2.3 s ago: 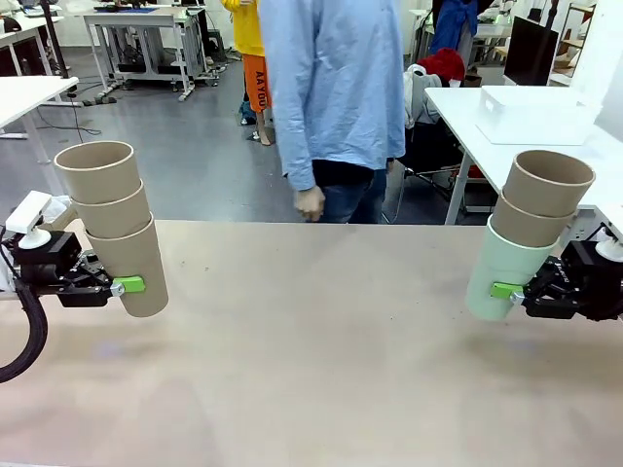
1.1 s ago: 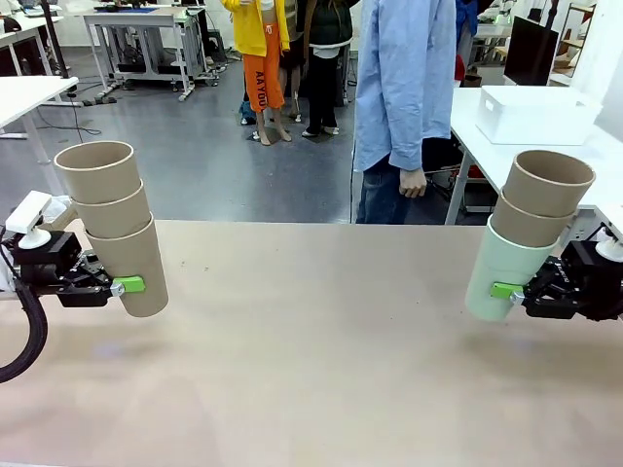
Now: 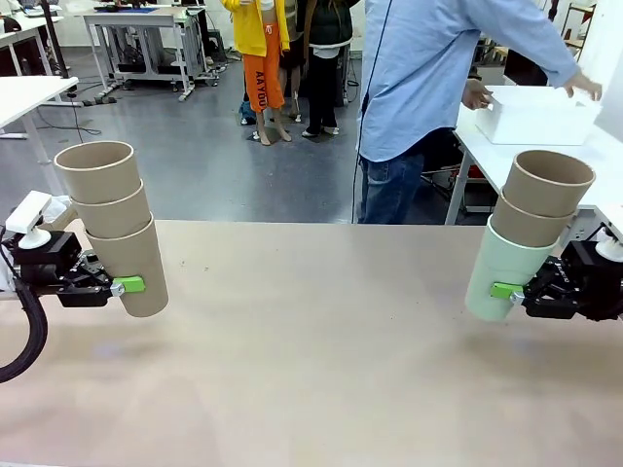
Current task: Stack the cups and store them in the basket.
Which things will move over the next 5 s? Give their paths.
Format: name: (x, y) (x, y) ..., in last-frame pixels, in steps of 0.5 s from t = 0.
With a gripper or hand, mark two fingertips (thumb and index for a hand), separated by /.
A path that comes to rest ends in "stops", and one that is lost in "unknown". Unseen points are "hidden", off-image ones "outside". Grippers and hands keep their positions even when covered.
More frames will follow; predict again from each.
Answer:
white plastic basket: (536, 115) (516, 113) (508, 83) (491, 95) (474, 108) (438, 127) (372, 154) (330, 203) (324, 250) (319, 274) (320, 273)
hand on the left: (592, 94)/(598, 99) (572, 110)/(578, 118) (533, 67)/(539, 77) (494, 76)/(502, 88) (455, 84)/(465, 100) (388, 97)/(395, 116) (278, 117)/(276, 139) (229, 161)/(230, 187) (213, 204)/(207, 225) (203, 228)/(195, 247) (202, 228)/(194, 246)
hand on the right: (490, 93)/(489, 103) (479, 88)/(476, 92) (483, 45)/(478, 57) (493, 58)/(485, 71) (504, 72)/(493, 85) (494, 91)/(483, 106) (456, 121)/(448, 139) (434, 170)/(428, 191) (440, 215)/(444, 229) (440, 238)/(447, 248) (442, 236)/(450, 247)

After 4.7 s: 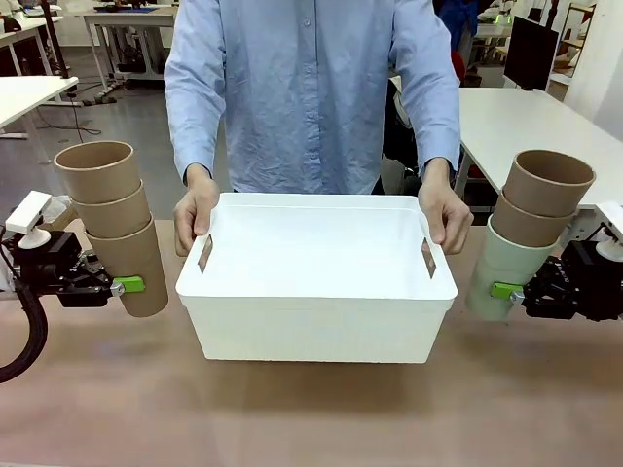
white plastic basket: (316, 277) (322, 270) (325, 267) (318, 262) stops
stack of green and brown cups: (527, 234) (527, 234) (527, 234) (527, 234) (533, 210) (508, 176) (421, 180) (362, 202) (345, 243) (337, 262) (336, 267)
hand on the left: (201, 233)/(193, 251) (203, 225)/(195, 243) (210, 212)/(201, 232) (212, 195)/(202, 216) (216, 190)/(207, 215) (219, 189)/(212, 214) (218, 187)/(211, 211) stops
hand on the right: (438, 241)/(445, 251) (445, 233)/(453, 244) (448, 240)/(455, 251) (440, 258)/(447, 263) (437, 264)/(445, 266) (437, 263)/(444, 268) (435, 263)/(441, 269) (436, 263)/(441, 270) stops
robot's right gripper: (477, 256)/(489, 288) (477, 256)/(489, 288) (477, 256)/(489, 288) (477, 256)/(489, 288) (482, 243)/(494, 274) (482, 189)/(493, 214) (404, 193)/(400, 219) (375, 224)/(367, 256) (370, 262)/(363, 297) (363, 277)/(357, 313) (365, 277)/(360, 313)

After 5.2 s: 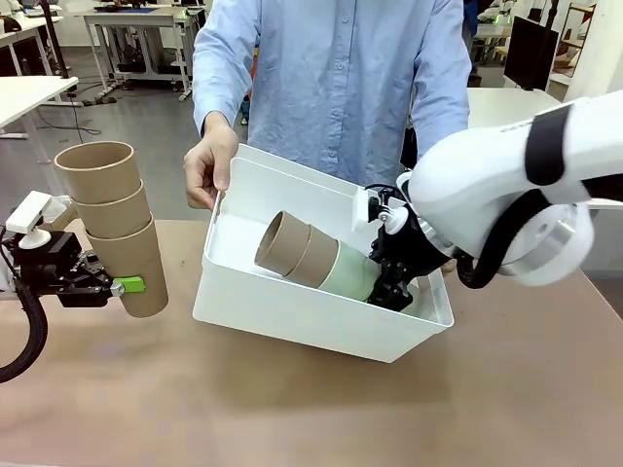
white plastic basket: (318, 257) (317, 257) (315, 258) (316, 260) (321, 262) (336, 260) (335, 259) (335, 257) (336, 251) (334, 248) (326, 251)
stack of three brown cups: (114, 228) (114, 228) (114, 228) (114, 228) (114, 228) (114, 228) (114, 228) (114, 228) (114, 228) (103, 213) (85, 167)
stack of green and brown cups: (335, 269) (332, 280) (330, 291) (331, 300) (337, 305) (357, 299) (357, 297) (352, 294) (332, 292) (312, 293) (296, 299)
hand on the left: (221, 189)/(214, 208) (220, 190)/(213, 210) (219, 191)/(212, 212) (216, 197)/(209, 217) (213, 207)/(207, 225) (216, 220)/(210, 235) (216, 216)/(210, 232) (216, 215)/(210, 232) (213, 231)/(209, 246) (208, 242)/(205, 257) (201, 246)/(198, 262)
hand on the right: (439, 263)/(445, 270) (435, 263)/(441, 272) (432, 264)/(438, 274) (436, 263)/(441, 273) (443, 257)/(448, 266) (460, 231)/(464, 239) (459, 231)/(463, 239) (457, 225)/(461, 233) (449, 194)/(455, 205) (442, 177)/(447, 189) (434, 181)/(439, 192)
robot's left gripper: (144, 283)/(158, 253) (144, 283)/(158, 253) (144, 283)/(158, 253) (144, 283)/(158, 253) (144, 283)/(158, 253) (144, 283)/(158, 253) (144, 283)/(158, 253) (144, 283)/(158, 253) (144, 283)/(158, 253) (144, 284)/(158, 253) (106, 233)/(124, 204)
robot's right gripper: (359, 280)/(355, 315) (343, 285)/(341, 320) (340, 289)/(339, 325) (354, 274)/(351, 312) (427, 205)/(424, 238) (540, 171)/(552, 198) (565, 173)/(584, 204) (563, 174)/(578, 204) stops

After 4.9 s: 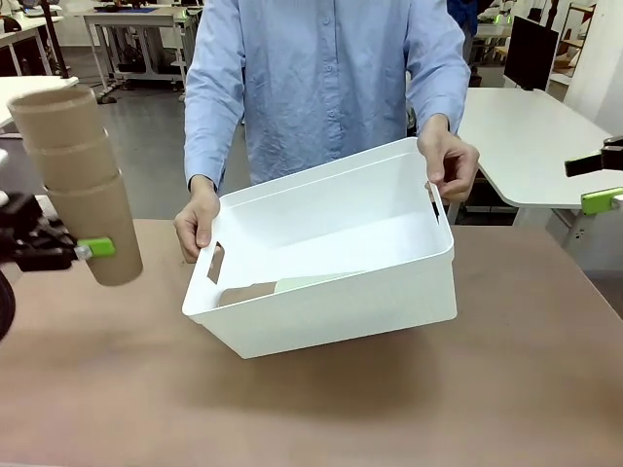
white plastic basket: (327, 250) (319, 255) (322, 258) (324, 262) (324, 263) (324, 263) (323, 262) (323, 261) (321, 258) (325, 250) (327, 243)
stack of three brown cups: (81, 183) (100, 102) (191, 134) (281, 165) (298, 198) (314, 230) (321, 246) (315, 253) (309, 259) (305, 252) (302, 243)
stack of green and brown cups: (297, 299) (290, 303) (291, 306) (292, 309) (292, 310) (291, 311) (291, 310) (292, 308) (292, 303) (293, 288) (293, 275)
hand on the left: (202, 245)/(200, 261) (195, 248)/(193, 265) (195, 251)/(193, 267) (196, 253)/(194, 269) (196, 253)/(194, 269) (196, 253)/(194, 269) (197, 253)/(194, 268) (200, 252)/(196, 267) (200, 246)/(196, 262) (201, 219)/(196, 235) (201, 196)/(196, 213)
hand on the right: (435, 180)/(440, 191) (430, 187)/(436, 197) (434, 191)/(439, 200) (437, 196)/(442, 204) (437, 197)/(442, 206) (438, 198)/(443, 208) (436, 197)/(441, 206) (434, 198)/(439, 206) (432, 193)/(438, 203) (443, 198)/(448, 208) (451, 200)/(457, 210)
robot's left gripper: (116, 248)/(132, 219) (114, 180)/(130, 153) (200, 177)/(202, 153) (261, 222)/(257, 194) (291, 253)/(286, 223) (295, 281)/(293, 249) (295, 287)/(293, 256) (297, 286)/(295, 252) (287, 265)/(287, 230) (189, 168)/(201, 141) (54, 140)/(76, 114)

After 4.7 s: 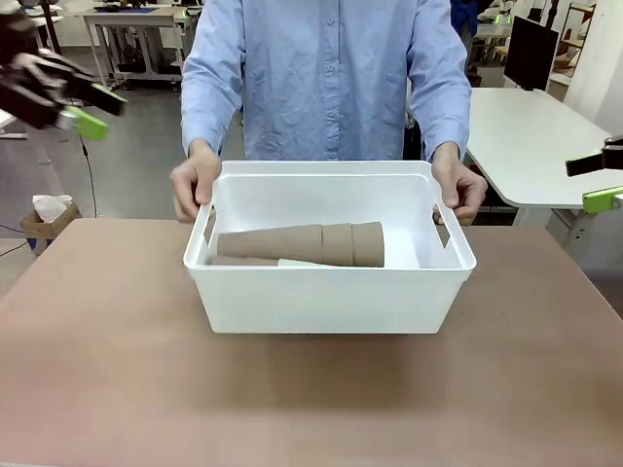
white plastic basket: (328, 246) (326, 240) (328, 239) (328, 219) (326, 188) (326, 178) (325, 168) (364, 150) (429, 127) (465, 98) (476, 91)
stack of three brown cups: (303, 247) (301, 240) (302, 238) (303, 219) (305, 190) (305, 178) (305, 165) (347, 149) (417, 129) (461, 100) hidden
hand on the left: (202, 202)/(198, 219) (200, 191)/(194, 208) (201, 188)/(196, 206) (209, 170)/(204, 187) (221, 140)/(215, 158) (225, 134)/(220, 152) (229, 129)/(225, 145) (283, 120)/(283, 136) (369, 108)/(376, 125) (449, 87)/(457, 102) (484, 83)/(488, 96)
hand on the right: (451, 204)/(456, 213) (452, 198)/(457, 208) (454, 197)/(459, 207) (446, 179)/(451, 190) (432, 151)/(437, 162) (422, 140)/(427, 152) (411, 129)/(417, 141) (433, 108)/(434, 121) (475, 80)/(470, 96) (481, 53)/(475, 67) (468, 52)/(464, 64)
robot's left gripper: (119, 135)/(136, 110) (46, 154)/(71, 126) (41, 159)/(67, 130) stops

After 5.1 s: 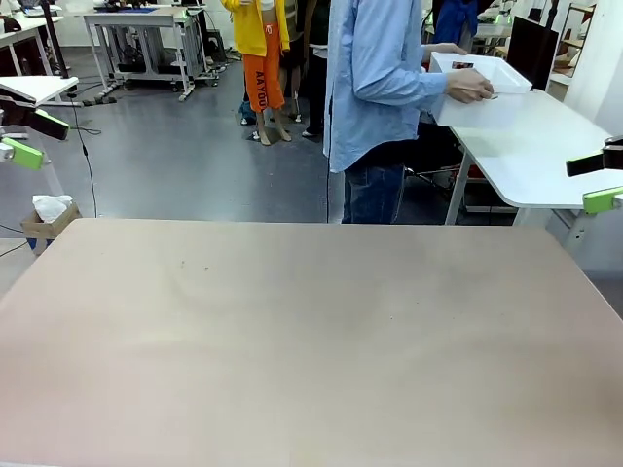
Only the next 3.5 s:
white plastic basket: (477, 91) (518, 106) (533, 115) (541, 122) stops
hand on the left: (489, 84)/(493, 95) (536, 99)/(539, 110) (554, 109)/(557, 119) (566, 118)/(568, 127) (462, 158)/(454, 167) (410, 181)/(404, 189) (403, 184)/(397, 192) (407, 186)/(402, 195)
hand on the right: (464, 53)/(461, 65) (498, 69)/(495, 80) outside outside outside outside outside outside

